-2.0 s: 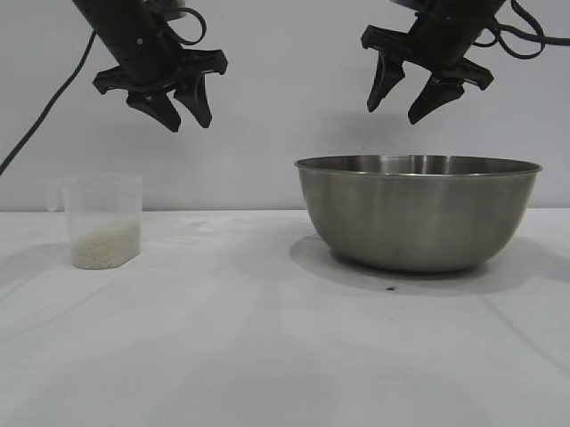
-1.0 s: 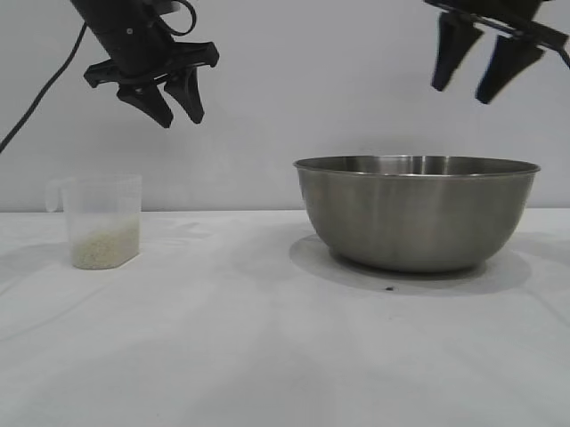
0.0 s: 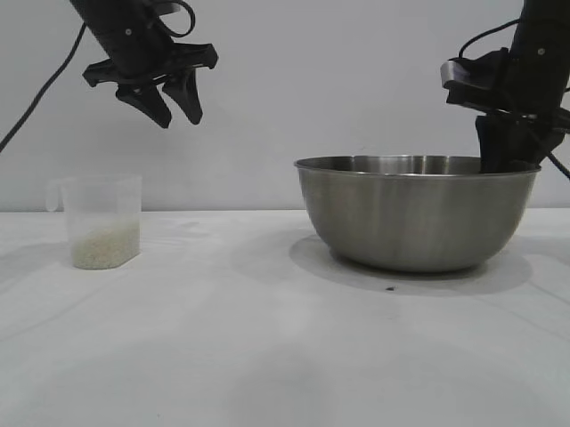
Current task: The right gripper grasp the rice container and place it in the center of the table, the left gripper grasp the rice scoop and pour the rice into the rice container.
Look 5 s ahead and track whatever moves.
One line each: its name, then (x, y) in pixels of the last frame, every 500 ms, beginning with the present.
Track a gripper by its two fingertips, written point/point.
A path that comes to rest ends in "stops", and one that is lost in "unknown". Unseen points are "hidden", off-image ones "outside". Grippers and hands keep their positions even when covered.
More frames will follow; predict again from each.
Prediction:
stainless steel bowl: (418, 210) (349, 216) (317, 223) stops
left gripper: (166, 127)/(197, 124) (166, 126)/(197, 124) (164, 127)/(194, 124) (164, 127)/(194, 124) (164, 129)/(194, 125) (164, 122)/(194, 118) (163, 122)/(194, 118) (142, 106)/(172, 101) (133, 94)/(164, 89) (68, 40)/(106, 46) (34, 97)/(79, 100)
right gripper: (493, 189)/(511, 188) (437, 195)/(450, 193) (401, 188)/(421, 187) (367, 52)/(409, 77) outside outside outside outside outside outside outside

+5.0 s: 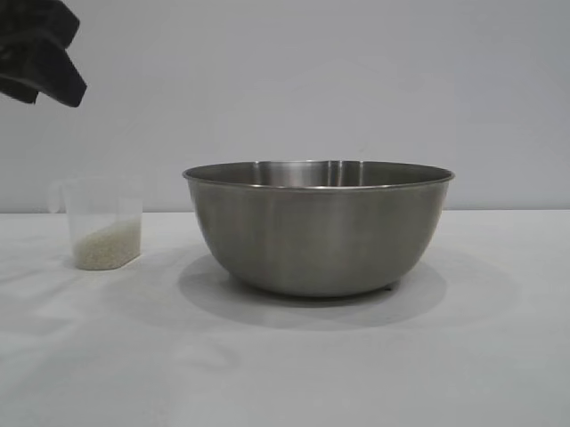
clear plastic measuring cup: (101, 220) (101, 220) (101, 220) (101, 220) (101, 220) (105, 221) (122, 220) (125, 194) (175, 88) (249, 84) (278, 105)
left gripper: (31, 102)/(77, 106) (0, 149)/(35, 147) (1, 225)/(35, 214) (21, 238)/(50, 217) (45, 234)/(69, 220) (70, 225)/(94, 214) (93, 206)/(113, 199) (99, 176)/(121, 174) (155, 48)/(145, 84) (263, 26)/(253, 40) (309, 48)/(289, 56)

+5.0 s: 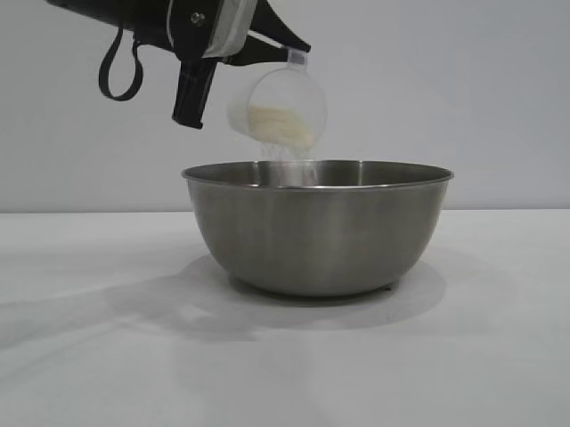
clear plastic measuring cup: (278, 105) (296, 92) (305, 77) (279, 89) (166, 113) (115, 201) (110, 216) (105, 230) stops
left gripper: (309, 48)/(289, 56) (335, 38)/(309, 45) (345, 18)/(319, 28) (281, 31)/(276, 42) (138, 88)/(152, 80) (76, 181)/(96, 170) (36, 184)/(48, 174) (0, 187)/(0, 175) outside outside outside

